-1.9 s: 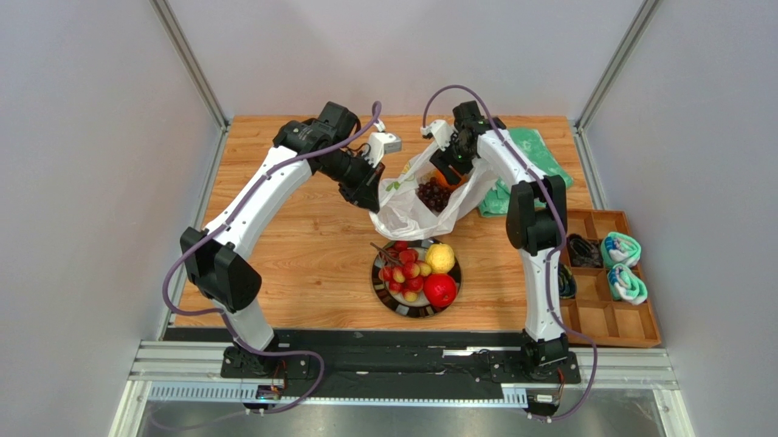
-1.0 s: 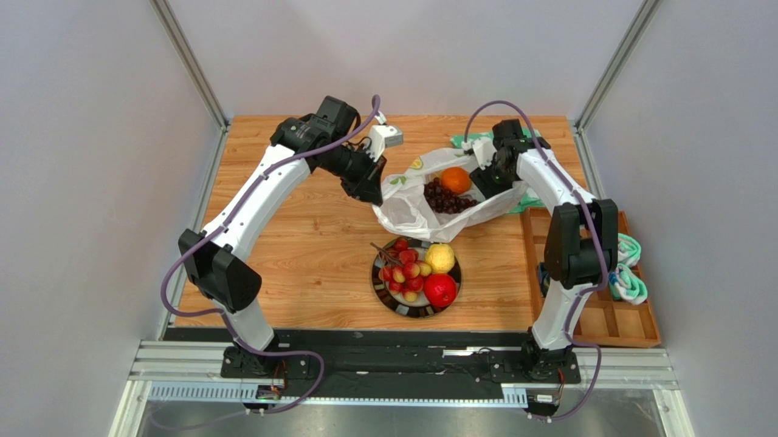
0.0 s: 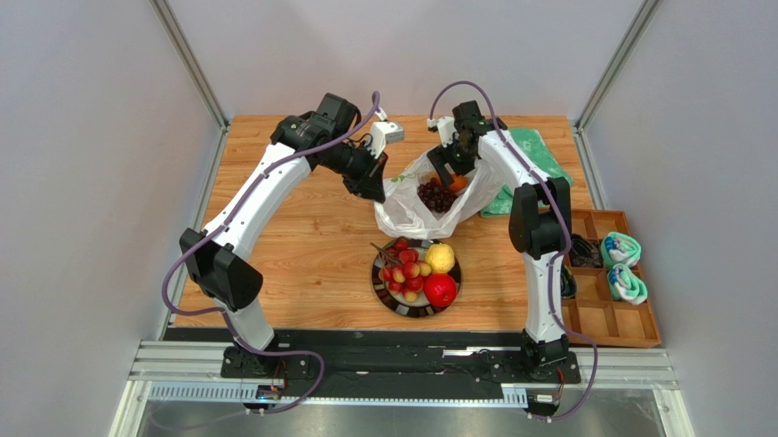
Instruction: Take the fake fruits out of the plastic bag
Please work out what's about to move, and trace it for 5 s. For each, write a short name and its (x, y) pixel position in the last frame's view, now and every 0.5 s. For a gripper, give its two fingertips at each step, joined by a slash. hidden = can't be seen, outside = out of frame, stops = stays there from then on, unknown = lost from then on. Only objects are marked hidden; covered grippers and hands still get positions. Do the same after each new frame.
white plastic bag with citrus print: (438, 195) (440, 194) (433, 192) (432, 192) (435, 190) (438, 181) stops
orange: (453, 181) (451, 178) (442, 178) (444, 178) (446, 193) (444, 223) (425, 281) hidden hidden hidden (401, 294)
robot's left gripper: (385, 201)/(385, 201) (390, 187)/(390, 187) (399, 184)/(399, 184) (392, 205)/(392, 205) (392, 199)/(392, 199) (380, 178)/(380, 178) (372, 175)/(372, 175) (371, 186)/(371, 186) stops
robot's right gripper: (446, 185)/(467, 171) (443, 191)/(454, 180) (430, 173)/(450, 160) (433, 184)/(452, 172) (444, 173)/(464, 158) (451, 226)/(463, 205) (438, 313)/(428, 282) (422, 314)/(407, 286) (425, 312)/(408, 285) (424, 306)/(403, 272) (433, 204)/(441, 180)

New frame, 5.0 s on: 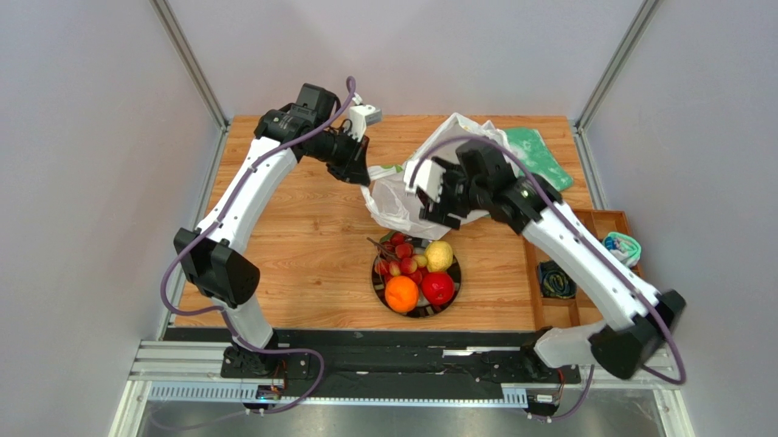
white plastic bag with citrus print: (439, 178) (435, 183) (439, 187) (441, 190) (444, 186) (438, 181) (425, 177) (387, 151) (372, 147) stops
dark purple grape bunch: hidden (441, 198) (436, 196) (438, 198) (448, 184) (443, 190) (414, 234) (422, 235) (424, 250) stops
robot's left gripper: (370, 184)/(370, 184) (369, 195)/(369, 195) (378, 203)/(378, 203) (382, 209)/(382, 209) (382, 187)/(382, 187) (360, 152)/(360, 152) (358, 149)/(358, 149) (301, 142)/(301, 142) (289, 136)/(289, 136) (291, 138)/(291, 138) (294, 141)/(294, 141)
robot's right gripper: (433, 215)/(440, 185) (430, 204)/(440, 187) (433, 192)/(445, 178) (434, 197)/(436, 195) (442, 165)/(442, 165) (439, 175)/(439, 175) (416, 211)/(416, 211) (414, 220)/(414, 219) (421, 238)/(421, 237) stops

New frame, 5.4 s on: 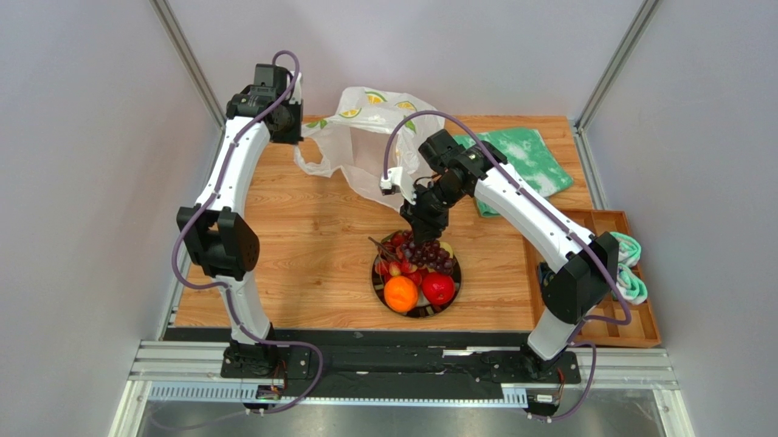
dark purple grape bunch: (427, 255) (437, 243) stops
yellow lemon: (439, 255) (439, 261) (439, 262) (439, 262) (439, 262) (440, 269) stops
robot's left gripper: (296, 142)/(296, 142) (299, 144)/(299, 144) (302, 141)/(302, 141) (304, 140)/(304, 140) (304, 142)/(304, 142) (310, 143)/(310, 143) (311, 143)/(311, 143) (313, 144)/(313, 144) (315, 146)/(315, 146) (312, 153)/(312, 153) (311, 154)/(311, 154)
robot's right gripper: (416, 242)/(417, 233) (416, 244)/(418, 232) (426, 229)/(431, 216) (464, 222)/(472, 214) (456, 233)/(462, 225) (455, 248)/(462, 249) (455, 238)/(462, 241) (458, 221)/(468, 218) (478, 255)/(484, 233) (470, 264)/(470, 243) (468, 253)/(468, 252)

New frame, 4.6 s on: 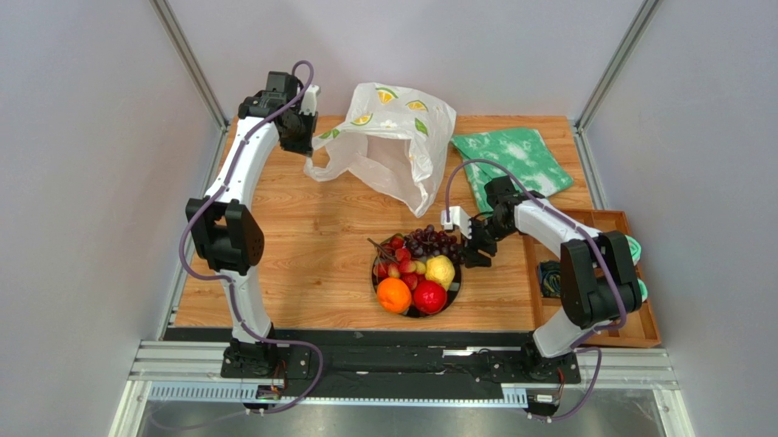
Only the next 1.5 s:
dark purple grape bunch: (436, 244) (441, 243) (439, 258) (429, 265)
yellow lemon: (440, 271) (440, 271) (442, 290) (442, 291)
robot's right gripper: (467, 265)/(467, 247) (469, 251)/(469, 250) (442, 255)/(441, 254) (441, 275)/(435, 246)

